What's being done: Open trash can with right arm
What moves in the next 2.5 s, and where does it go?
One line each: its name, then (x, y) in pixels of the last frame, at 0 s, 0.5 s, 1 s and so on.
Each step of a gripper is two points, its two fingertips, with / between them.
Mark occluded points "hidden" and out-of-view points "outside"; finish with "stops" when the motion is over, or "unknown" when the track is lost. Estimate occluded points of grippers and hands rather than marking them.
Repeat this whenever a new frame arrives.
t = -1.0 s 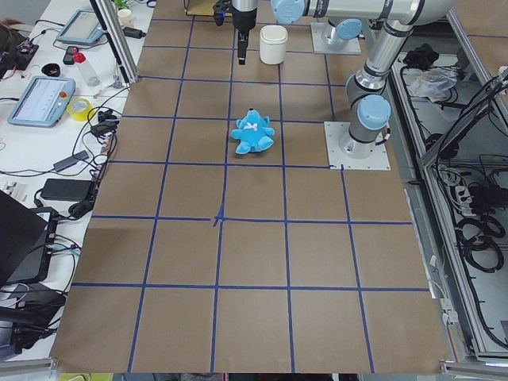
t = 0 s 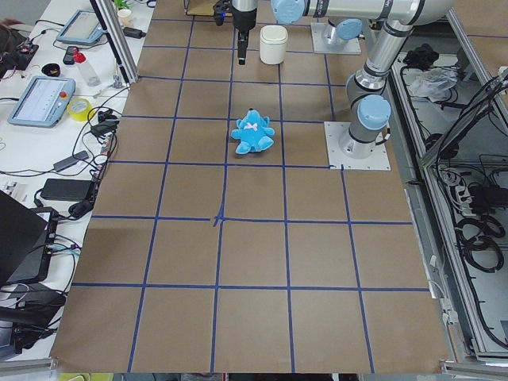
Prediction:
right gripper: outside (264, 8)/(264, 7) (267, 13)/(267, 12) (271, 19)/(271, 18) (275, 23)/(275, 22) (275, 15)/(275, 14)

